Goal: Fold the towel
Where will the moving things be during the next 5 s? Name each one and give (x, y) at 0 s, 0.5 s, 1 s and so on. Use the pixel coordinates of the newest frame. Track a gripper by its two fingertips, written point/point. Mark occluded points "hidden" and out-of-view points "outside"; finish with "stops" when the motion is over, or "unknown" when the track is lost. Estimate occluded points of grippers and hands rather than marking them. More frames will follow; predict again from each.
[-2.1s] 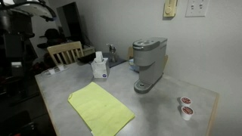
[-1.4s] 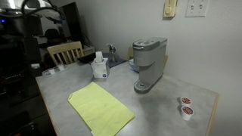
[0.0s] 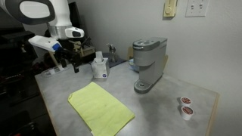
gripper: (77, 72)/(66, 67) (81, 74)/(71, 69) (81, 77)/(71, 73) (81, 83)/(74, 79) (83, 87)/(77, 82) (82, 88)/(76, 83) (81, 89)/(76, 84) (81, 90)/(75, 85) (81, 92)/(75, 88) (81, 93)/(75, 89) (80, 91)/(78, 89)

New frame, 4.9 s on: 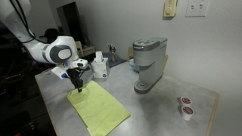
yellow-green towel: (98, 108) (97, 107) (93, 103) (91, 98) (89, 95) (87, 94) (85, 92) (84, 92) (85, 96) (87, 100) (88, 103)
gripper: (80, 91)/(77, 89) (80, 90)/(79, 90) (77, 86)/(77, 85) (77, 78)/(77, 78) (73, 74)/(72, 74) (68, 73)/(67, 73) (72, 71)/(72, 71) (71, 72)/(70, 72) (72, 79)/(71, 78) (79, 92)/(76, 90) (83, 105)/(69, 97)

